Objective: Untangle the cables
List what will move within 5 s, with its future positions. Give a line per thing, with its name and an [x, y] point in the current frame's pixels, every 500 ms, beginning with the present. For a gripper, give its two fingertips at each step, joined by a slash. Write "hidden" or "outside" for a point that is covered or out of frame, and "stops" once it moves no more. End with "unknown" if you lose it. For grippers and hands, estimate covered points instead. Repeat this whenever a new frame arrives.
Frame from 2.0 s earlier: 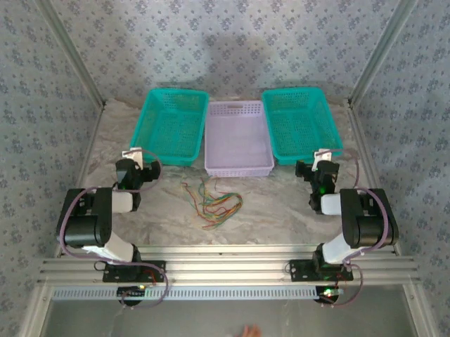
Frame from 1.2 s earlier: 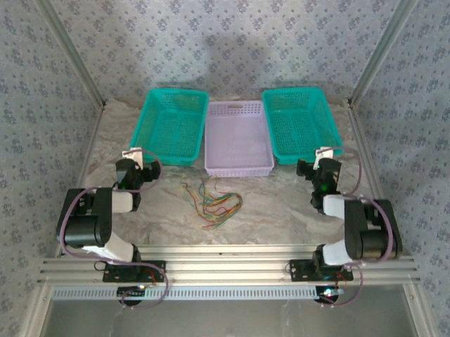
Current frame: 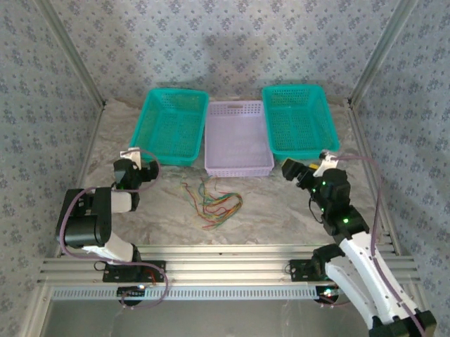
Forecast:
robot's left gripper: [129, 162]/[153, 160] [129, 162]/[153, 160] [118, 159]/[143, 153] [115, 172]/[134, 155] [135, 184]/[152, 167] [153, 198]/[175, 188] [165, 208]/[188, 202] [177, 203]/[191, 199] [184, 197]/[188, 196] [186, 200]/[187, 199] [186, 200]/[186, 200]
robot's right gripper: [288, 159]/[310, 166] [265, 177]/[290, 174] [252, 181]/[278, 174] [241, 185]/[265, 177] [231, 193]/[253, 186] [229, 196]/[250, 190] [227, 199]/[245, 194] [224, 199]/[237, 195] [222, 201]/[235, 198] [215, 204]/[227, 199] [200, 203]/[211, 199]

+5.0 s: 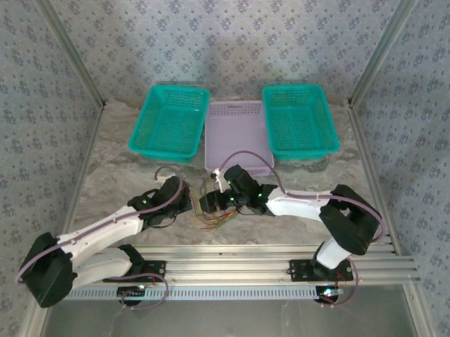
bundle of coloured cables: [214, 206] [211, 206] [211, 206] [212, 203] [218, 196] [227, 184] [228, 181] [215, 195] [204, 198] [205, 197] [209, 196]
robot's left gripper: [186, 200]/[186, 200] [182, 199]/[182, 199] [180, 197]/[180, 197] [180, 196]/[180, 196] [180, 191]/[180, 191] [178, 187]/[178, 187] [173, 180]/[173, 180] [170, 180]/[170, 180] [169, 179]/[169, 179] [168, 180]/[168, 180] [172, 184]/[172, 184]
robot's right gripper: [200, 203]/[211, 199] [188, 201]/[197, 199] [183, 200]/[190, 199] [197, 184]/[197, 184] [219, 164]/[219, 164] [262, 138]/[262, 138] [294, 134]/[295, 134] [265, 159]/[265, 159] [240, 182]/[241, 182] [235, 168]/[235, 168] [232, 167]/[232, 167]

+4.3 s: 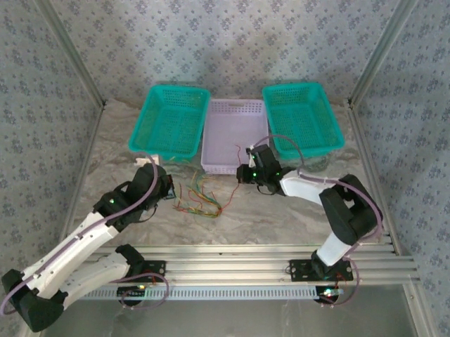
bundle of coloured cables: [203, 198] [207, 196] [211, 195] [215, 193] [215, 191] [216, 191] [217, 192] [217, 193] [217, 194] [214, 196] [214, 198]
robot's left gripper: [168, 180]/[168, 180] [170, 184]/[170, 184] [181, 180]/[181, 180] [189, 179]/[189, 179] [193, 179]/[193, 179] [194, 180]/[194, 180] [193, 183]/[193, 183] [196, 187]/[196, 187] [197, 185]/[197, 185] [195, 185]/[195, 185] [193, 183]/[193, 183]
robot's right gripper: [238, 173]/[238, 173] [232, 166]/[232, 166] [241, 169]/[250, 168] [242, 168]/[257, 164] [226, 204]/[241, 201] [232, 203]/[247, 202] [231, 182]/[244, 179] [210, 190]/[220, 187] [208, 196]/[217, 193] [217, 185]/[217, 185] [220, 181]/[230, 177]

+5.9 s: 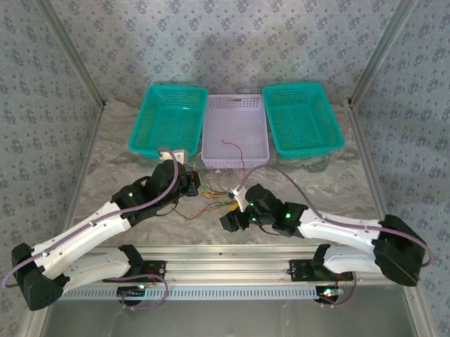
bundle of coloured cables: [217, 192] [216, 190] [214, 192] [214, 192] [221, 186] [229, 178] [252, 177] [250, 176] [239, 185] stops
robot's left gripper: [197, 176]/[197, 176] [197, 176]/[197, 176] [196, 176]/[196, 176] [199, 177]/[199, 177] [203, 180]/[203, 180] [188, 178]/[188, 178] [167, 169]/[167, 169] [191, 180]/[208, 180] [214, 185]/[230, 183] [230, 185]/[232, 185] [223, 179]/[223, 179]
robot's right gripper: [220, 219]/[230, 210] [222, 199]/[236, 194] [233, 188]/[246, 187] [225, 193]/[237, 191] [227, 186]/[230, 186] [253, 173]/[253, 173] [288, 174]/[289, 174] [274, 172]/[275, 172] [260, 174]/[260, 174] [256, 175]/[256, 175] [265, 171]/[265, 171]

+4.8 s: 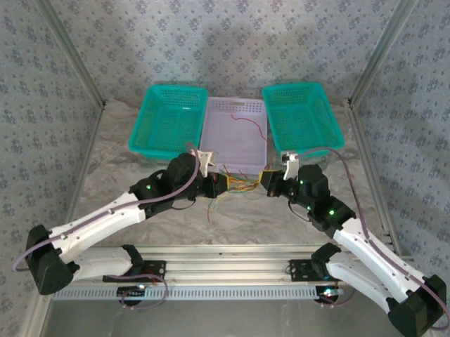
bundle of coloured cables: [236, 183] [241, 179] [247, 175] [253, 171] [251, 177] [248, 179] [230, 179] [192, 188] [205, 185] stops
robot's left gripper: [227, 181]/[228, 181] [214, 176]/[214, 176] [208, 174]/[208, 174] [202, 177]/[202, 177] [180, 170]/[181, 170] [165, 167]/[165, 167] [155, 160]/[155, 160] [133, 154]/[133, 154] [154, 153]/[154, 153] [159, 155]/[159, 155] [145, 153]/[146, 153]
robot's right gripper: [261, 172]/[262, 172] [271, 170]/[272, 170] [284, 165]/[284, 166] [287, 169]/[287, 169] [294, 167]/[295, 167] [295, 173]/[296, 173] [288, 168]/[289, 168] [291, 176]/[304, 181] [227, 196]/[239, 189] [215, 184]/[226, 177] [217, 180]/[218, 180]

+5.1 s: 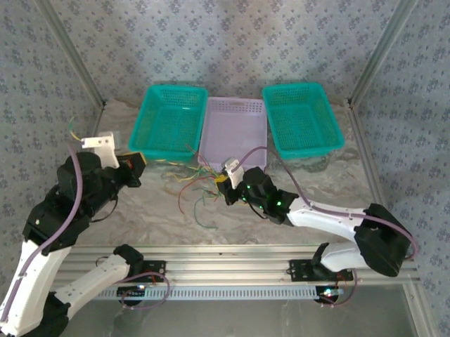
bundle of coloured cables: [206, 182] [215, 180] [230, 179] [246, 179] [239, 183] [233, 187] [231, 189] [232, 190] [232, 190] [239, 189] [247, 187]
robot's left gripper: [140, 153]/[140, 153] [126, 150]/[127, 150] [132, 150]/[133, 150] [108, 138]/[108, 138] [112, 135]/[112, 135] [143, 132]/[144, 132] [151, 131]/[151, 131] [161, 133]/[162, 133] [165, 134]/[165, 134] [148, 135]/[148, 135] [129, 140]/[130, 140]
robot's right gripper: [218, 180]/[218, 180] [236, 176]/[236, 176] [259, 167]/[260, 167] [301, 185]/[301, 185] [299, 187]/[299, 187] [276, 183]/[280, 183] [256, 173]/[271, 171] [218, 172]/[231, 166] [212, 171]/[217, 169] [235, 164]/[235, 164] [284, 154]/[284, 154]

